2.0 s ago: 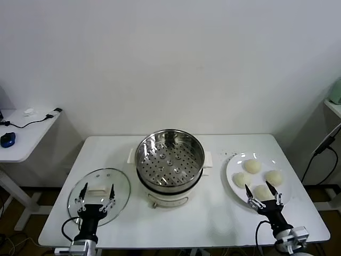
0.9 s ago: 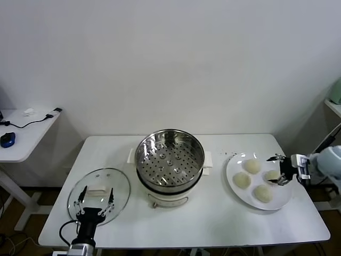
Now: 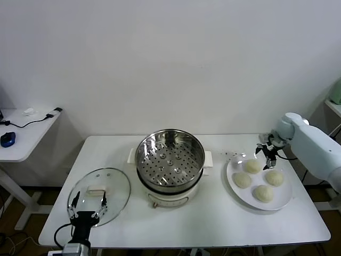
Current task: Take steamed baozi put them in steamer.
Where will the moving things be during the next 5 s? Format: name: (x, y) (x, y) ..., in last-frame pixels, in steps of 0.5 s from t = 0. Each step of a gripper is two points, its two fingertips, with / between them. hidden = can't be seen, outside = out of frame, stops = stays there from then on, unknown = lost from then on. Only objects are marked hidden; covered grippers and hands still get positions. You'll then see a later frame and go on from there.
white baozi: (253, 166) (253, 166) (253, 166) (252, 166) (243, 143) (204, 125) (175, 134) (171, 145) (171, 147) stops
robot's left gripper: (78, 192)/(103, 192) (77, 195)/(101, 195) (76, 197)/(101, 197) (76, 198)/(101, 198) (76, 199)/(101, 199) (76, 201)/(100, 201) stops
robot's right gripper: (257, 155)/(263, 171) (255, 158)/(261, 173) (254, 160)/(258, 171) (253, 158)/(257, 168) (235, 130)/(243, 139) (187, 117)/(199, 121) (165, 134)/(177, 135) (165, 146)/(179, 147) (163, 142)/(182, 143) (188, 120)/(206, 129) (234, 138)/(242, 156)

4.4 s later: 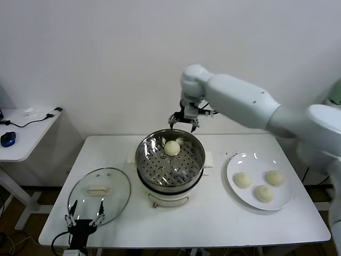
white baozi: (242, 180) (242, 180) (242, 180) (242, 180) (242, 180) (236, 162) (228, 140) (195, 126) (156, 140) (155, 157) (156, 163)
robot's left gripper: (76, 201)/(100, 201) (75, 203)/(100, 203) (75, 203)/(100, 203) (77, 204)/(102, 203) (76, 205)/(101, 204) (76, 206)/(101, 205) (80, 204)/(104, 204) (86, 197)/(110, 197) (84, 193)/(108, 194) stops
robot's right gripper: (179, 123)/(199, 130) (228, 130)/(237, 147) (245, 161)/(250, 179) (246, 170)/(248, 187) (243, 175)/(245, 187) (245, 171)/(246, 182) (233, 138)/(234, 148) (188, 117)/(188, 128) (158, 139)/(157, 151) (159, 153)/(158, 165) (159, 153)/(158, 170)

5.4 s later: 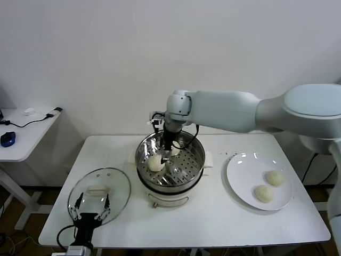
white baozi: (263, 193) (263, 193) (263, 193) (263, 193) (263, 193) (263, 193) (244, 166) (225, 140) (197, 142) (176, 163) (176, 177)
robot's left gripper: (82, 193)/(106, 194) (78, 195)/(103, 196) (76, 198)/(101, 198) (77, 200)/(102, 200) (77, 202)/(102, 202) (77, 202)/(102, 203) (77, 203)/(102, 204) (78, 203)/(102, 203) (77, 202)/(102, 203) (75, 205)/(100, 205) (76, 207)/(101, 207)
robot's right gripper: (167, 143)/(167, 161) (216, 136)/(220, 154) (252, 164)/(258, 184) (265, 181)/(271, 200) (265, 185)/(270, 201) (264, 187)/(268, 199) (260, 174)/(266, 185) (227, 129)/(239, 137) (180, 137)/(194, 139) (168, 164)/(182, 164) (167, 176)/(186, 175)

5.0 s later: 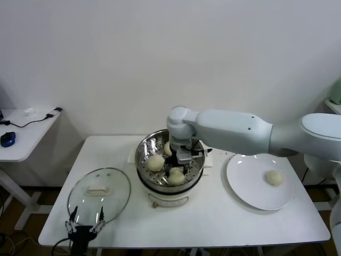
white baozi: (274, 178) (274, 178) (274, 178) (274, 178) (274, 178) (274, 178) (274, 178) (270, 169) (266, 159) (229, 145) (191, 131)
robot's left gripper: (76, 207)/(101, 207) (77, 208)/(101, 208) (78, 205)/(103, 206) (77, 206)/(102, 206) (77, 209)/(102, 209) (79, 209)/(103, 210) (79, 208)/(103, 209) (78, 208)/(103, 209) (80, 209)/(105, 210) (86, 206)/(111, 208) (88, 205)/(112, 207)
robot's right gripper: (167, 176)/(186, 175) (166, 165)/(188, 166) (194, 125)/(210, 139) (251, 141)/(256, 159) (275, 162)/(278, 179) (278, 166)/(281, 183) (275, 170)/(278, 186) (276, 172)/(278, 183) (265, 154)/(266, 165) (223, 119)/(224, 130) (193, 127)/(194, 138)

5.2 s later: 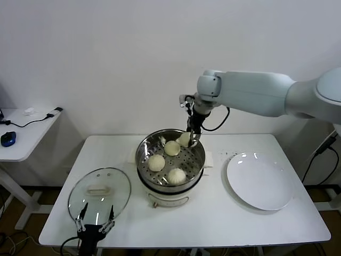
white baozi: (186, 140) (187, 154) (188, 159) stops
robot's left gripper: (87, 204)/(111, 206) (87, 203)/(111, 205) (88, 202)/(112, 204) (88, 201)/(112, 203) (85, 196)/(110, 198) (78, 191)/(104, 192) (69, 182)/(93, 189) (83, 183)/(91, 197) (93, 182)/(97, 195) (94, 178)/(97, 189) (95, 175)/(98, 185)
robot's right gripper: (189, 136)/(191, 146) (189, 151)/(191, 162) (189, 150)/(192, 167) (191, 139)/(194, 156) (195, 120)/(193, 139) (213, 114)/(201, 130) (237, 127)/(220, 136) (255, 155)/(237, 160) (265, 164)/(246, 168) (270, 169)/(251, 172) (272, 173)/(252, 176)

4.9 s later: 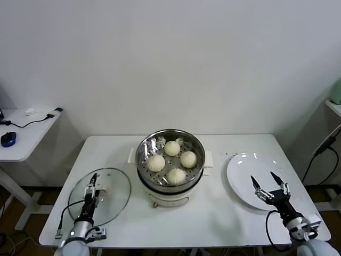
glass lid with white handle: (99, 197) (98, 197) (90, 192) (76, 176) (100, 157) (137, 148) (168, 152) (174, 155) (170, 158) stops
robot's left gripper: (94, 174)/(98, 185) (96, 178)/(97, 182) (90, 176)/(91, 177) (73, 159)/(73, 160) (85, 133)/(85, 135) (132, 127)/(132, 128) (167, 133)/(167, 134) (171, 134)/(171, 136) (167, 137)/(167, 138) (168, 139)/(168, 140) (167, 138)/(167, 145)
robot's right gripper: (271, 172)/(252, 176) (274, 175)/(254, 178) (278, 173)/(258, 176) (280, 167)/(260, 170) (274, 161)/(254, 164) (277, 161)/(257, 164) (286, 163)/(265, 166) (289, 165)/(268, 167) (289, 165)/(269, 168) stops

